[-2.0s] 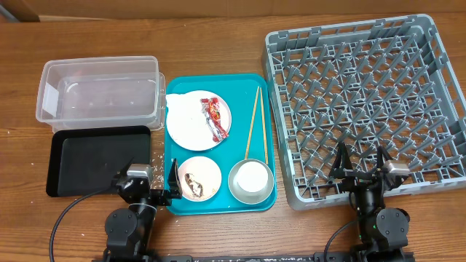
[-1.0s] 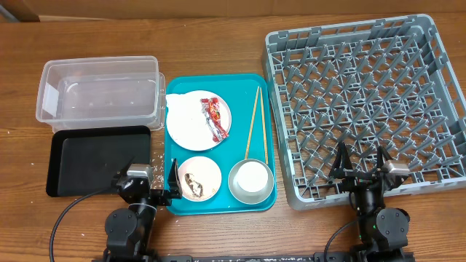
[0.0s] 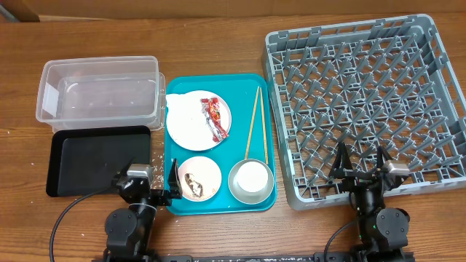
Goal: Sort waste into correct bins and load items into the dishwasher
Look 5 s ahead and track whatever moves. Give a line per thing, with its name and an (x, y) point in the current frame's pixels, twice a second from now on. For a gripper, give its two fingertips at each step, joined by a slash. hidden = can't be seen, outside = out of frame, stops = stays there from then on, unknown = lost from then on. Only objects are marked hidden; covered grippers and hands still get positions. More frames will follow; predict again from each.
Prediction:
white cup: (252, 177) (252, 177) (252, 177) (252, 177) (252, 177) (252, 177) (241, 143) (232, 132) (233, 134) (234, 135) (245, 137)
robot's left gripper: (137, 158)/(175, 161) (163, 156)/(196, 168) (173, 157)/(204, 172) (188, 142)/(214, 147) (224, 171)/(249, 178) (239, 177)/(239, 177) (228, 144)/(228, 144) (224, 133)/(224, 133) (227, 136)/(227, 136) (228, 137)/(228, 137) (229, 140)/(229, 136)
robot's right gripper: (342, 143)/(379, 147) (314, 156)/(347, 146) (314, 166)/(343, 155) (315, 147)/(349, 135) (303, 151)/(332, 137) (300, 153)/(326, 139) (302, 147)/(320, 142) (239, 152)/(250, 137) (232, 153)/(239, 136) (231, 151)/(238, 131) (235, 148)/(239, 133)

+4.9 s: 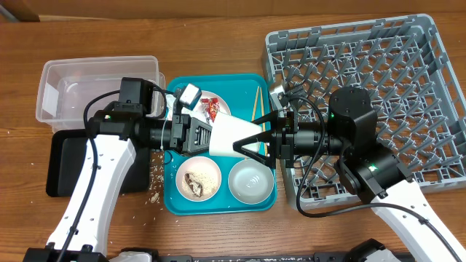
white cup: (235, 136) (282, 138) (325, 166) (319, 172) (315, 178) stops
pink bowl: (198, 178) (198, 178) (198, 178) (198, 178) (198, 178) (198, 178) (194, 176) (174, 167) (154, 157) (142, 146) (132, 143)
brown food scrap: (194, 185) (194, 185) (194, 185) (194, 185) (194, 185) (194, 185) (190, 183) (169, 173) (149, 164) hidden (124, 170)
robot's left gripper: (229, 138)/(229, 138) (218, 142)/(227, 134) (213, 142)/(226, 134) (211, 143)/(225, 134) (212, 155)/(232, 150) (203, 168)/(228, 168) (210, 172)/(219, 172) (215, 174)/(215, 174) (170, 147)/(171, 147) (138, 135)/(138, 135) (124, 133)/(124, 133)
robot's right gripper: (235, 146)/(240, 131) (280, 146)/(295, 140) (322, 169)/(347, 173) (305, 175)/(336, 178) (293, 126)/(331, 130) (292, 130)/(327, 132) (289, 131)/(323, 134) stops

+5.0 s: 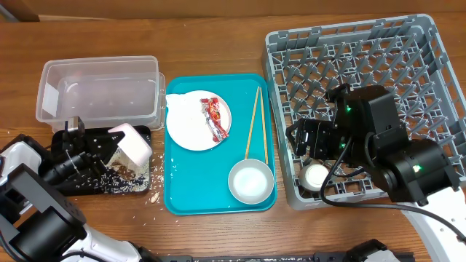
pink bowl: (132, 143) (134, 146) (144, 147) (161, 154) (178, 161) (193, 169) (196, 179) stops
red wrapper: (214, 119) (214, 119) (214, 119) (214, 119) (214, 119) (214, 119) (214, 119) (214, 119) (209, 119) (184, 109) (150, 101)
robot's left gripper: (124, 133)/(124, 133) (126, 136)/(126, 136) (145, 140)/(145, 140) (197, 153)/(197, 153) (216, 158)/(216, 158) (214, 166)/(214, 166) (206, 176)/(226, 175) (199, 124)/(218, 120) (216, 129)/(216, 129) (165, 104)/(166, 104) (125, 87)/(137, 81)

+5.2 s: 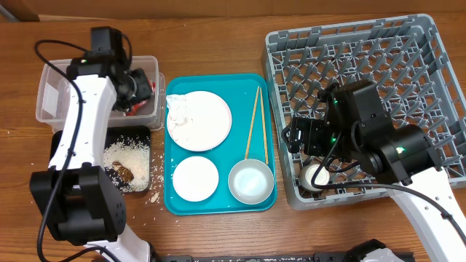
crumpled white napkin: (180, 112) hidden hidden hidden (122, 103) hidden hidden hidden hidden (122, 103) (122, 103)
robot's left gripper: (136, 100)/(150, 94) (183, 104)/(207, 108) (193, 129)/(194, 129) (134, 73)/(138, 72) (123, 99)/(152, 90) (108, 116)/(154, 102) (112, 116)/(156, 101) (112, 116)/(156, 101) (112, 116)/(157, 101) (100, 65)/(154, 59) (110, 132)/(155, 130)

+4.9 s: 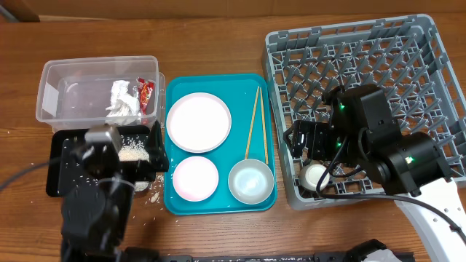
pink bowl: (195, 178) (195, 178) (195, 178) (195, 178) (195, 178) (195, 178) (195, 177) (205, 155) (272, 90) (352, 76) (348, 80)
robot's left gripper: (110, 125)/(156, 123) (123, 152)/(163, 151) (133, 155)/(170, 153) stops
robot's right gripper: (286, 137)/(322, 141) (286, 137)/(322, 141) (286, 137)/(322, 141) (281, 126)/(317, 129) (221, 174)/(246, 166) (201, 169)/(220, 163) (206, 168)/(218, 167) (222, 165)/(222, 165) (311, 93)/(311, 93) (365, 83)/(365, 83) (360, 84)/(360, 84)

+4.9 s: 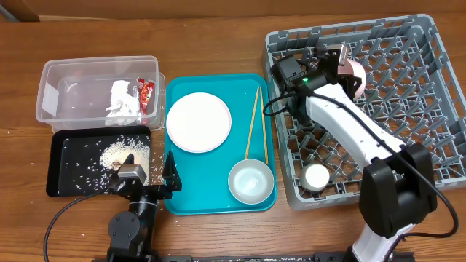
pink bowl: (351, 78) (334, 87) (321, 98) hidden (313, 110) (313, 110) hidden hidden (313, 110) stops
grey bowl: (250, 181) (250, 181) (250, 181) (250, 181) (250, 182) (255, 175) (285, 128) (315, 82) (382, 86) (371, 93) (369, 98)
robot's right gripper: (361, 83)/(361, 83) (340, 90)/(342, 90) (325, 109)/(341, 105) (269, 128)/(290, 123) (245, 173)/(260, 159) (254, 164)/(256, 162) (262, 143)/(262, 143) (328, 88)/(329, 88) (390, 94)/(390, 94) (379, 101)/(379, 101) (382, 102)/(382, 102)

